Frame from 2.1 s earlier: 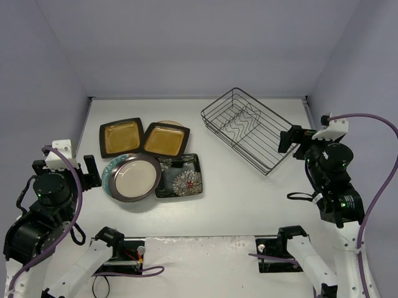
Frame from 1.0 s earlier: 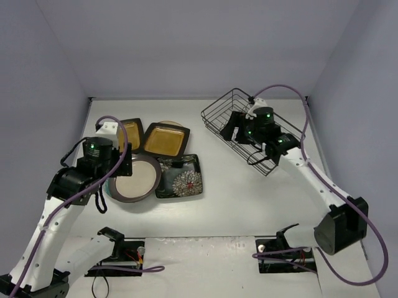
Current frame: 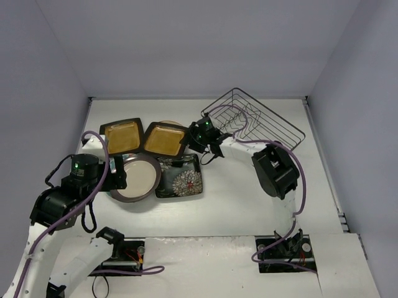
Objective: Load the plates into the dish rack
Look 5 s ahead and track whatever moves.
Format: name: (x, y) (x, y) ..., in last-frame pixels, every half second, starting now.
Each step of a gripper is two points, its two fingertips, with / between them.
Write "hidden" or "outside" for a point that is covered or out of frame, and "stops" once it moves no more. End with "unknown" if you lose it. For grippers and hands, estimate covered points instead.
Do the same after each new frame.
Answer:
square yellow plate with black rim: (164, 141) (164, 141) (164, 138) (166, 135) (170, 131) (180, 121) (194, 107) (244, 76) (268, 74) (265, 81) (259, 92)
left gripper: (82, 158)/(118, 156) (82, 159)/(118, 158) (81, 159)/(117, 158) (82, 158)/(118, 157) (84, 156)/(120, 154) (86, 153)/(122, 152) (87, 152)/(122, 151) (91, 149)/(126, 148) (100, 145)/(133, 145) (108, 143)/(139, 144) (111, 142)/(142, 143)
right gripper: (180, 143)/(189, 148) (178, 144)/(183, 149) (179, 140)/(183, 143) (180, 132)/(183, 135) (179, 122)/(183, 125) (185, 109)/(189, 112) (196, 93)/(200, 96) (248, 66)/(253, 66) (274, 65)/(278, 64) (269, 71)/(273, 70) (263, 81)/(267, 80)

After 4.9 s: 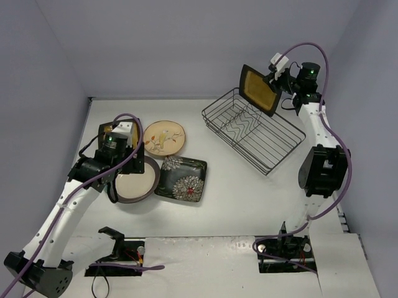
square yellow plate with black rim: (260, 91) (256, 97) (251, 101) stops
round cream plate with brown rim: (134, 178) (134, 178) (134, 178) (134, 178) (134, 178) (134, 178) (134, 178) (133, 178) (136, 174) (164, 144) (222, 104)
left gripper: (111, 142)/(142, 143) (114, 142)/(144, 142) (111, 142)/(142, 142) (106, 144)/(138, 144) (100, 150)/(134, 150) (92, 154)/(131, 154) (86, 158)/(124, 157) (85, 159)/(123, 158) (86, 157)/(125, 156) (89, 153)/(129, 153) (97, 147)/(135, 147)
right gripper: (264, 79)/(268, 79) (259, 87)/(264, 86) (255, 91)/(259, 90) (257, 86)/(268, 82) (229, 85)/(242, 77) (173, 155)/(188, 155) (154, 173)/(165, 175) (151, 174)/(156, 177) (154, 164)/(158, 167) (179, 130)/(183, 132) (229, 90)/(234, 91)

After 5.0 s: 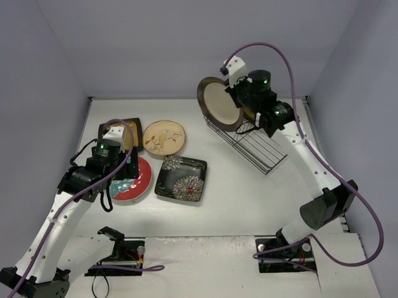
round cream plate with brown rim: (221, 104) (262, 93) (258, 99) (256, 96) (256, 97) (251, 104) (250, 107) stops
left gripper: (97, 147)/(135, 147) (101, 143)/(140, 144) (105, 141)/(144, 142) (100, 140)/(141, 140) (100, 140)/(142, 140) (99, 140)/(141, 141) (96, 143)/(139, 144) (93, 147)/(136, 147) (92, 148)/(136, 148) (91, 149)/(135, 149) (90, 152)/(133, 152)
right gripper: (228, 91)/(233, 92) (265, 80)/(270, 80) (261, 84)/(266, 84) (259, 83)/(264, 82) (258, 85)/(263, 84) (253, 90)/(258, 90) (251, 91)/(260, 89) (246, 96)/(260, 92) (217, 143)/(230, 144) (202, 174)/(212, 178) (196, 178)/(204, 183)

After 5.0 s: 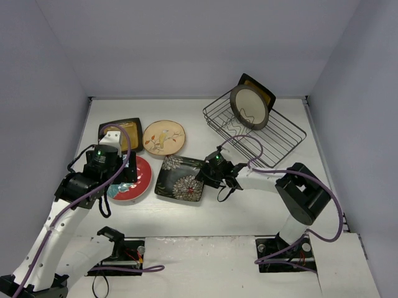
square black floral plate: (181, 179) (178, 178) (195, 148) (222, 108) (245, 97) (247, 103) (247, 106) (246, 112) stops
left gripper: (90, 151)/(133, 152) (90, 152)/(132, 153) (92, 150)/(135, 151) (94, 149)/(137, 150) (96, 147)/(139, 148) (99, 145)/(140, 148) (98, 146)/(140, 148) (95, 148)/(137, 150) (95, 148)/(137, 150) (94, 148)/(136, 150) (88, 152)/(131, 153)
right gripper: (196, 178)/(204, 183) (197, 175)/(201, 179) (200, 131)/(205, 133) (217, 102)/(221, 100) (239, 90)/(243, 88) (242, 94)/(247, 92) (242, 98)/(247, 95) (240, 102)/(245, 99) (233, 100)/(246, 96) (218, 107)/(231, 108) (192, 136)/(203, 139)

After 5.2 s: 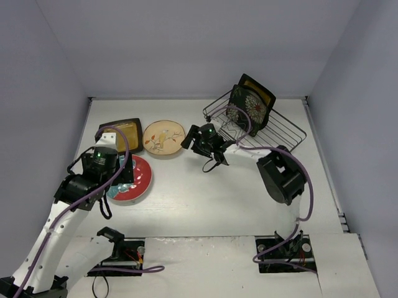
round beige plate with bird pattern: (164, 138) (164, 138) (163, 138) (177, 146) (195, 132) (222, 100) (242, 100) (245, 103) (241, 113) stops
left gripper: (85, 154)/(129, 154) (74, 161)/(120, 157) (70, 164)/(117, 159) (76, 158)/(122, 156) (83, 153)/(128, 152) (86, 152)/(131, 151) (89, 150)/(133, 150) (92, 147)/(135, 148) (92, 149)/(135, 150) (90, 153)/(133, 153) (90, 159)/(128, 154)
right gripper: (182, 147)/(193, 151) (174, 140)/(184, 147) (177, 143)/(182, 147) (192, 147)/(196, 150) (206, 125)/(210, 126) (226, 95)/(231, 93) (237, 95)/(242, 93) (241, 97)/(245, 95) (237, 104)/(242, 102) (230, 102)/(240, 100) (217, 109)/(233, 109)

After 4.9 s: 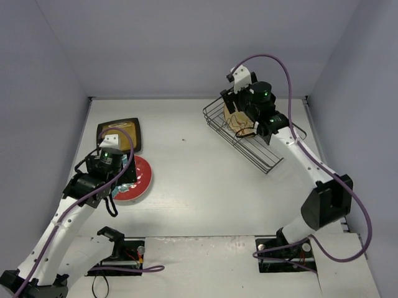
round red and teal plate: (127, 178) (127, 178) (127, 178) (128, 176) (149, 167) (162, 161) (166, 163) (169, 166) (171, 162) (172, 161) (171, 156)
left gripper: (89, 156)/(132, 155) (94, 165)/(117, 153) (103, 197)/(116, 176) (106, 194)/(115, 175) (129, 184)/(139, 171) (145, 177)/(150, 172) (150, 178)/(154, 175) (151, 180)/(155, 176) (152, 176)/(156, 172) (153, 175)/(157, 171) (150, 174)/(157, 165)
right gripper: (224, 97)/(239, 96) (201, 139)/(218, 141) (192, 153)/(211, 156) (192, 157)/(212, 160) (196, 158)/(216, 162) (198, 162)/(218, 166) (195, 162)/(215, 167) (192, 164)/(209, 169) (188, 165)/(201, 169) (185, 164)/(192, 167) (184, 156)/(190, 159)

